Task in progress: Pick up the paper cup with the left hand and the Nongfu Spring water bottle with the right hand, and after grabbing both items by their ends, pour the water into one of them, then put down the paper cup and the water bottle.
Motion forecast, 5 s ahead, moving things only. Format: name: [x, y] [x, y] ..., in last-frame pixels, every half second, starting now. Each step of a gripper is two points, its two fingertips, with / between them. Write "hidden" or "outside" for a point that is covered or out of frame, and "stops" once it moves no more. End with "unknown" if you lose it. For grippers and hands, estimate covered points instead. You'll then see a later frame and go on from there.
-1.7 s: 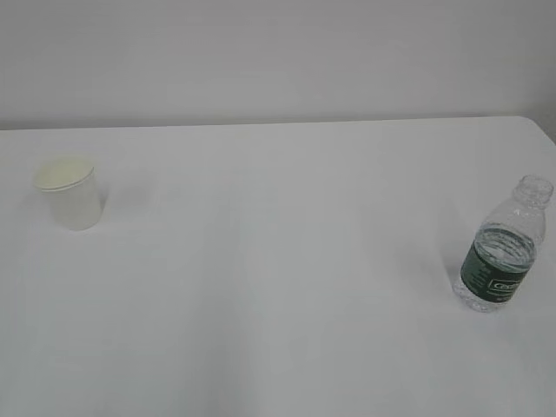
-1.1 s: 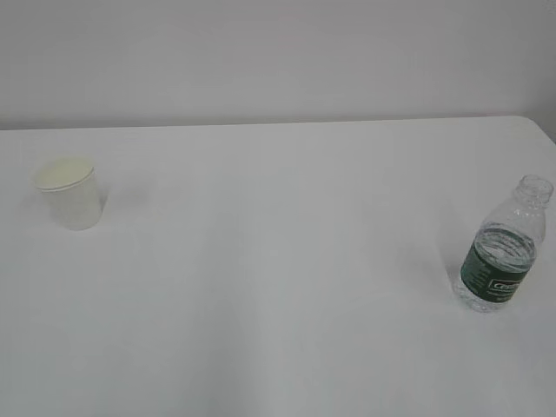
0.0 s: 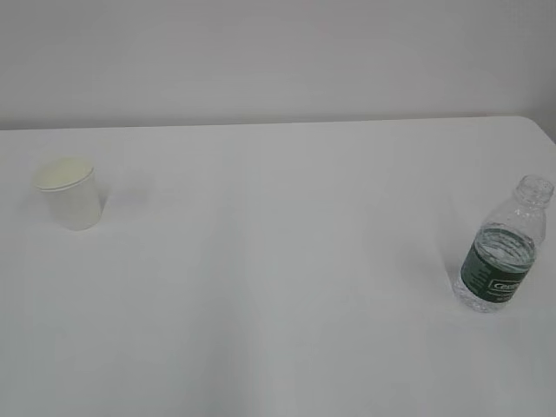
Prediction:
robot's left gripper: outside outside outside outside outside outside outside outside outside outside/[9, 126] outside/[19, 169]
robot's right gripper: outside outside outside outside outside outside outside outside outside outside [545, 225]/outside

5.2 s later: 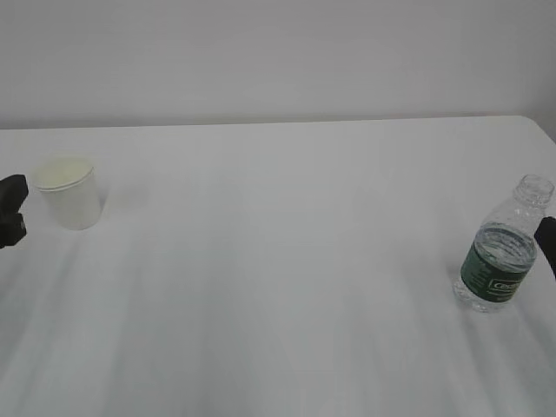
clear water bottle with green label: [502, 248] [502, 248] [502, 248] [502, 247] [502, 247] [500, 245] [498, 244] [496, 243] [494, 242] [494, 242] [496, 236]
robot's left gripper: outside/[22, 181] [21, 260]/[60, 266] [37, 277]/[74, 285] [39, 278]/[76, 285] [41, 278]/[78, 286] stops
robot's right gripper: [542, 232]/outside [505, 291]/outside [493, 304]/[547, 299] [478, 289]/[535, 282] [463, 290]/[518, 284] [457, 273]/[510, 267] [452, 257]/[505, 251] [455, 268]/[498, 263] [456, 268]/[496, 263] [461, 267]/[490, 264] [462, 265]/[491, 261]

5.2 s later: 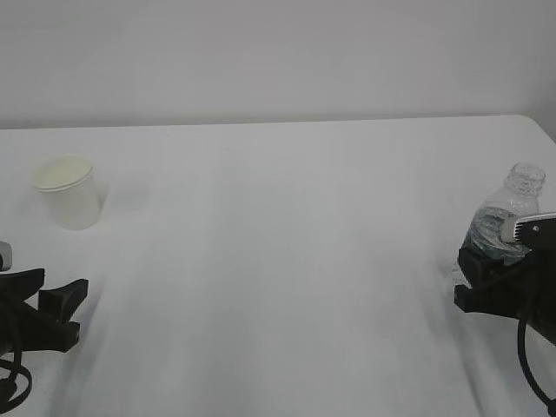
white paper cup: [70, 193] [70, 193] [70, 193] [70, 193] [70, 193] [70, 193] [71, 192] [73, 190] [81, 187] [84, 186] [85, 184]
clear water bottle with green label: [498, 232] [513, 213] [514, 214] stops
robot's left gripper: [46, 278]/[80, 287] [46, 278]/[81, 287] [26, 275]/[81, 286] [22, 224]/[79, 225] [41, 220]/[95, 220] [38, 219]/[89, 216] [55, 218]/[103, 218] [54, 203]/[101, 203] [67, 191]/[111, 192] [73, 185]/[116, 186] [77, 185]/[112, 185]
robot's right gripper: [464, 259]/[493, 254] [473, 237]/[504, 231] stops

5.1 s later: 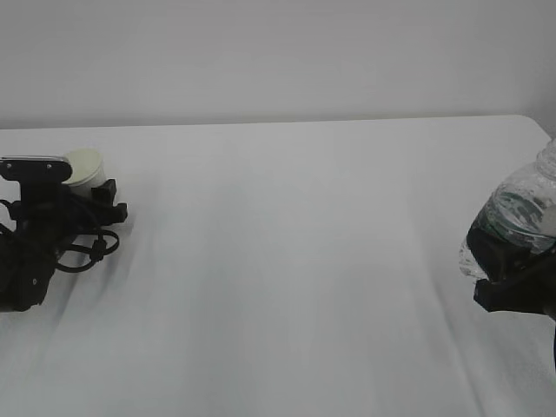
white paper cup: [85, 184] [111, 181] [149, 184] [193, 221] [246, 245] [291, 269] [333, 277] [336, 285] [343, 294] [353, 304] [357, 302]
clear water bottle with green label: [517, 217] [517, 217] [518, 218] [519, 221] [519, 221] [519, 223] [522, 228] [536, 226] [535, 212] [528, 194] [527, 202]
robot's left gripper: [79, 185]/[112, 185] [102, 180]/[131, 185] [152, 177]/[177, 188] [208, 220]/[224, 234] [259, 244]/[272, 263] [311, 271]/[323, 298] [341, 274]/[354, 304] [339, 281]/[351, 312] [361, 300]/[372, 336] [362, 302]/[373, 337] [362, 306]/[373, 341]
robot's right gripper: [474, 239]/[505, 233] [476, 239]/[507, 233] [476, 239]/[507, 233] [476, 238]/[507, 233] [476, 238]/[507, 233] [476, 245]/[507, 240] [476, 249]/[507, 244] [495, 232]/[527, 226] [496, 246]/[528, 238] [494, 229]/[526, 217] [494, 239]/[526, 224]

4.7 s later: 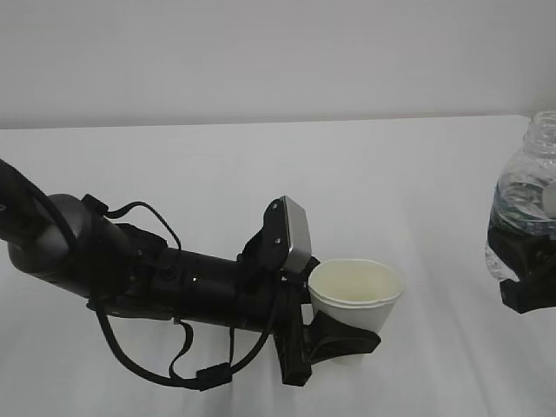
white paper cup: [354, 307] [359, 299] [378, 286] [392, 281] [396, 285] [399, 289] [401, 297] [408, 302] [415, 307] stops
clear water bottle with green label: [527, 200] [527, 204] [524, 207] [521, 210] [519, 213] [518, 217] stops
robot's left gripper: [362, 305]/[373, 340] [366, 297]/[377, 333] [399, 279]/[412, 315] [402, 278]/[417, 313] [408, 281]/[421, 318] [410, 287]/[422, 325] [411, 294]/[422, 330] [427, 312]/[437, 352] [427, 303]/[440, 341] stops
robot's right gripper: [494, 239]/[526, 224] [495, 240]/[526, 223] [496, 242]/[525, 222] [496, 244]/[524, 220] [498, 246]/[523, 219] [499, 247]/[521, 218] [501, 247]/[520, 215] [502, 247]/[518, 213] [502, 235]/[518, 201] [504, 235]/[518, 201] [517, 230]/[530, 195]

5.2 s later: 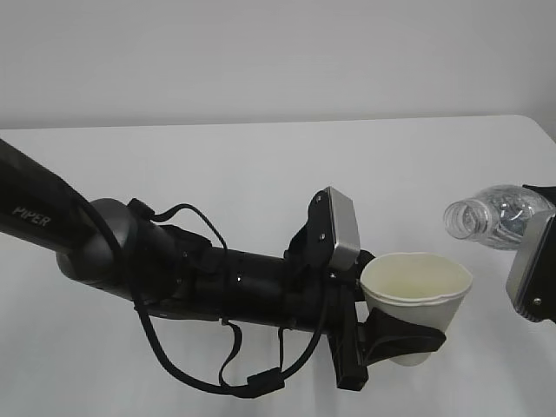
clear water bottle with green label: [517, 218] [517, 217] [517, 219] [517, 218] [518, 213] [518, 210] stops
robot's right gripper: [518, 227]/[530, 192] [519, 223]/[530, 188] [520, 223]/[529, 188] [521, 223]/[529, 188] [522, 214]/[531, 179] [523, 211]/[531, 176] [523, 211]/[530, 176] [524, 205]/[532, 170] stops

